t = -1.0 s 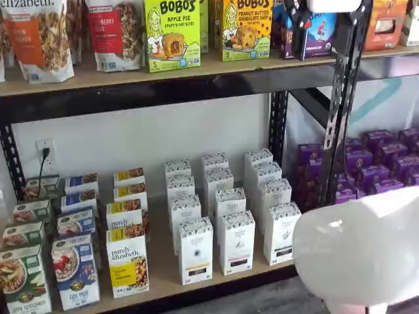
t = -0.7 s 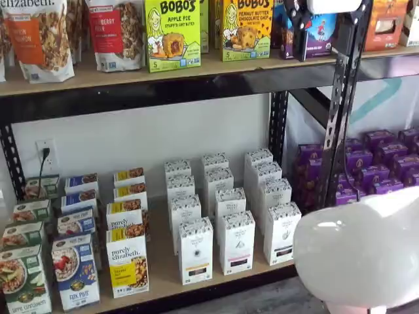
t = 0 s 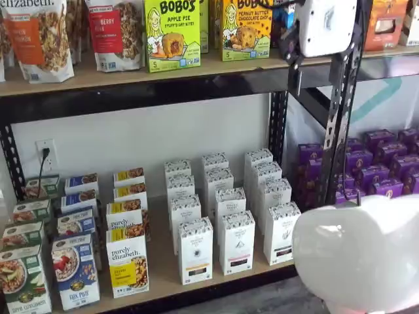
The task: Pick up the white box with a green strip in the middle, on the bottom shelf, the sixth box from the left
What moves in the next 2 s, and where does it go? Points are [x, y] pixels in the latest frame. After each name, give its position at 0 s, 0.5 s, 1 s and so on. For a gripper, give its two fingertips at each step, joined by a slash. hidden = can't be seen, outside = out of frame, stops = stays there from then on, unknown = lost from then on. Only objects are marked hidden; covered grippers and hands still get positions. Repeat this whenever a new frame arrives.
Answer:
white robot gripper with black fingers: [295, 96]/[340, 91] [283, 133]/[327, 128] [280, 165]/[320, 158] [279, 183]/[316, 176] [278, 198]/[313, 191]

